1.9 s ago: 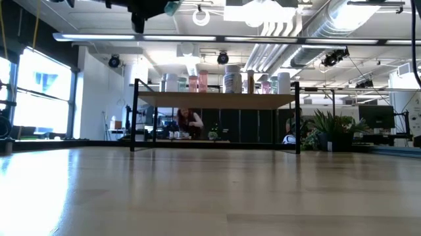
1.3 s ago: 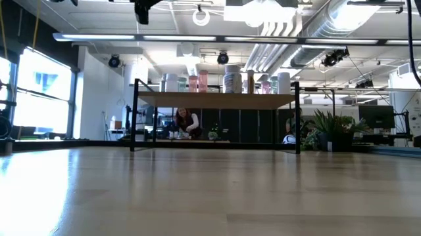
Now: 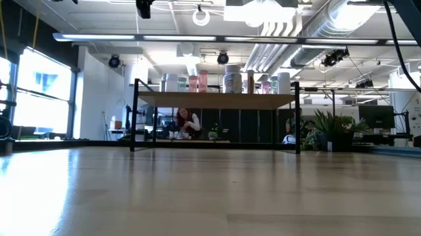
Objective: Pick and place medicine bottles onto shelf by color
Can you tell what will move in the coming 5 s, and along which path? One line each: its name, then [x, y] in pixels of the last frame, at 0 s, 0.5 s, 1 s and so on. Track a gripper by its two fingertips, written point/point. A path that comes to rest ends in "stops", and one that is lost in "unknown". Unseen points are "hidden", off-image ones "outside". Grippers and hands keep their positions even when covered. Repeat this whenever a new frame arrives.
small translucent green bottle: hidden hidden hidden [186, 1] [199, 24] [212, 47] [217, 74] [212, 84] [212, 87] stops
robot's left gripper: outside outside outside outside [182, 7]/outside [177, 23]/[183, 12] [174, 31]/[181, 21] [174, 32]/[181, 23] stops
robot's right gripper: outside outside outside outside [190, 1]/[192, 7] [207, 36]/[209, 38] [211, 70]/[213, 71] [206, 82]/[208, 83] [206, 85]/[208, 86] [208, 88]/[210, 89] [208, 87]/[212, 88]

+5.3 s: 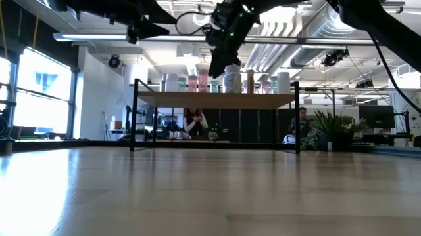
robot's left gripper: [171, 32]/[177, 22] [148, 24]/[150, 10] [126, 36]/[116, 19] [116, 49]/[105, 33] [117, 73]/[112, 60] stops
robot's right gripper: [209, 76]/[213, 78] [212, 46]/[216, 50] [207, 8]/[211, 16] outside outside [300, 17]/[297, 27] [320, 60]/[314, 70] [334, 66]/[326, 77] [333, 71]/[327, 83] stops

